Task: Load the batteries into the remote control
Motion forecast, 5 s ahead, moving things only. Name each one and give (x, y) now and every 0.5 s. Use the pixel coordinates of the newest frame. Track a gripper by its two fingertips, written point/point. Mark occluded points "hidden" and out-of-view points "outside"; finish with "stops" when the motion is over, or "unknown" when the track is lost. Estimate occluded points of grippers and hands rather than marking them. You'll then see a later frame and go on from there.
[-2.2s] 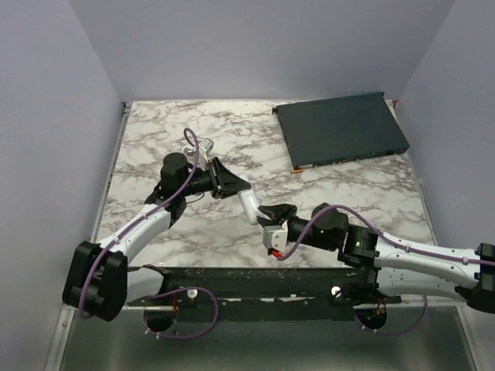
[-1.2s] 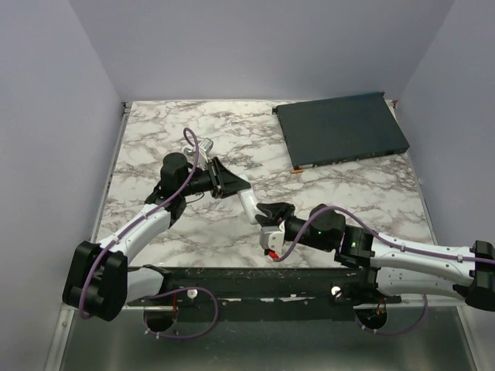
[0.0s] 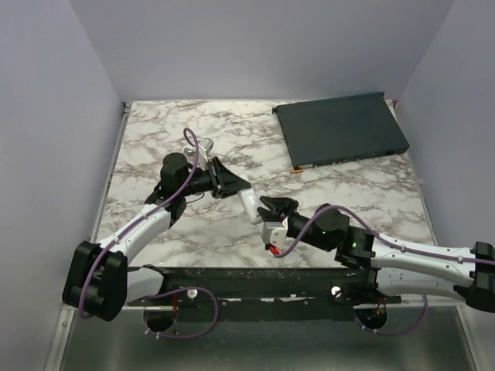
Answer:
white remote control: (249, 199) (249, 200) (248, 200) (247, 200) (246, 200) (246, 199) (245, 199) (246, 199) (244, 194) (238, 184) (234, 180)
robot's left gripper: (249, 186)/(250, 184) (249, 186)/(250, 184) (249, 187)/(249, 185) (248, 187)/(249, 185) (247, 187)/(248, 186) (247, 187)/(248, 185) (246, 186)/(247, 184) (247, 186)/(247, 184) (244, 183)/(244, 181) (229, 166)/(229, 165) (225, 165)/(225, 164)
robot's right gripper: (257, 208)/(259, 198) (261, 214)/(262, 203) (258, 217)/(260, 206) (257, 218)/(258, 207) (256, 218)/(257, 207) (256, 217)/(257, 206) (254, 215)/(256, 204) (256, 212)/(257, 201) (255, 181)/(262, 172) (265, 190)/(281, 186) (260, 193)/(271, 191)

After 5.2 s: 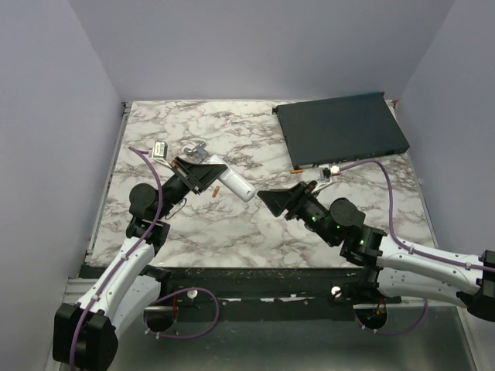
white remote control: (232, 179) (232, 179) (232, 179) (231, 178) (231, 178) (230, 177) (230, 177) (231, 179) (234, 181) (239, 185) (242, 191)
robot's left gripper: (225, 165)/(225, 164) (225, 165)/(225, 164) (225, 165)/(225, 164) (225, 165)/(225, 164) (225, 165)/(225, 164) (224, 165)/(224, 164) (224, 164)/(224, 164) (224, 165)/(224, 164) (225, 168)/(225, 166) (232, 168)/(233, 166) (242, 179)/(243, 178)
robot's right gripper: (260, 190)/(270, 189) (254, 190)/(263, 190) (253, 189)/(261, 189) (251, 191)/(258, 190) (251, 191)/(258, 190) (250, 189)/(258, 188) (249, 188)/(258, 187) (249, 187)/(258, 186) (256, 189)/(264, 187) (268, 188)/(281, 175) (262, 216)/(264, 197)

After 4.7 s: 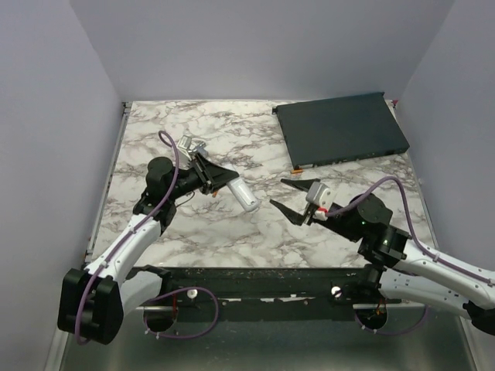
white remote control: (241, 189) (243, 192) (244, 196) stops
robot's left gripper: (237, 175)/(238, 173) (243, 180)/(244, 178) (244, 182)/(245, 180) (245, 184)/(246, 182) stops
robot's right gripper: (270, 199)/(279, 180) (261, 220)/(261, 204) (257, 223)/(255, 208) (255, 220)/(254, 205) stops

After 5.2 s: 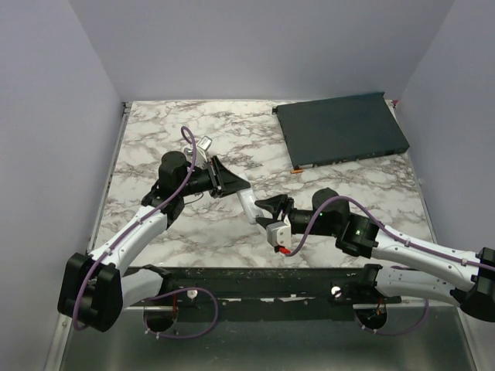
robot's right gripper: (256, 218)/(255, 202) (257, 217)/(256, 201) (257, 216)/(257, 201) (259, 216)/(259, 200) (259, 216)/(259, 200) (259, 219)/(258, 201) (259, 225)/(258, 206) (255, 205)/(264, 183) (248, 190)/(267, 185) (250, 203)/(270, 197) (246, 209)/(263, 203)

